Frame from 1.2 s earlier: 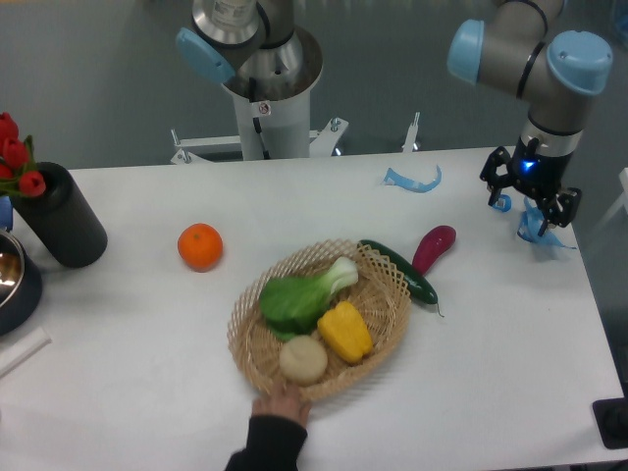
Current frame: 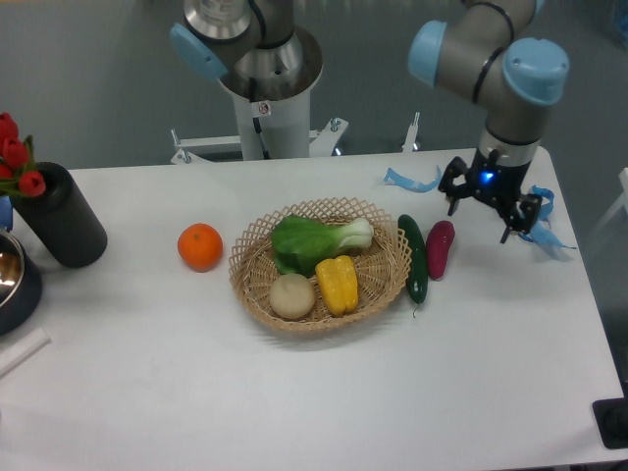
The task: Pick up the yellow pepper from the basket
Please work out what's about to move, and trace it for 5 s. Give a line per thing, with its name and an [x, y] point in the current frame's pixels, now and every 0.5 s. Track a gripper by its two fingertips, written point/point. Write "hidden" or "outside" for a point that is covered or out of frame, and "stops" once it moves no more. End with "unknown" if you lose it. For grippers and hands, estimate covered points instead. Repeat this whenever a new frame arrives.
yellow pepper: [337, 285] [337, 285] [337, 285] [337, 285] [337, 285] [337, 285] [337, 285] [339, 285] [343, 285] [349, 284] [378, 284]
gripper: [504, 239]/[455, 214] [457, 255]/[404, 237] [407, 278]/[353, 266] [385, 297]/[330, 296] [376, 294]/[322, 297] [372, 287]/[320, 293] [373, 291]/[321, 298] [369, 295]/[326, 300] [360, 302]/[340, 305] [364, 301]/[347, 303] [391, 302]/[372, 304]

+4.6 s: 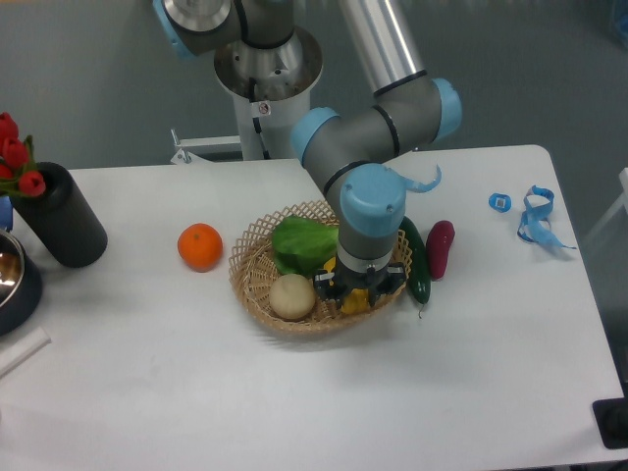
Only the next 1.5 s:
yellow pepper: [350, 284] [386, 285] [438, 283] [486, 275]
gripper: [363, 301]/[346, 303] [400, 302]/[380, 304] [457, 309]/[437, 311] [503, 291]/[483, 291]

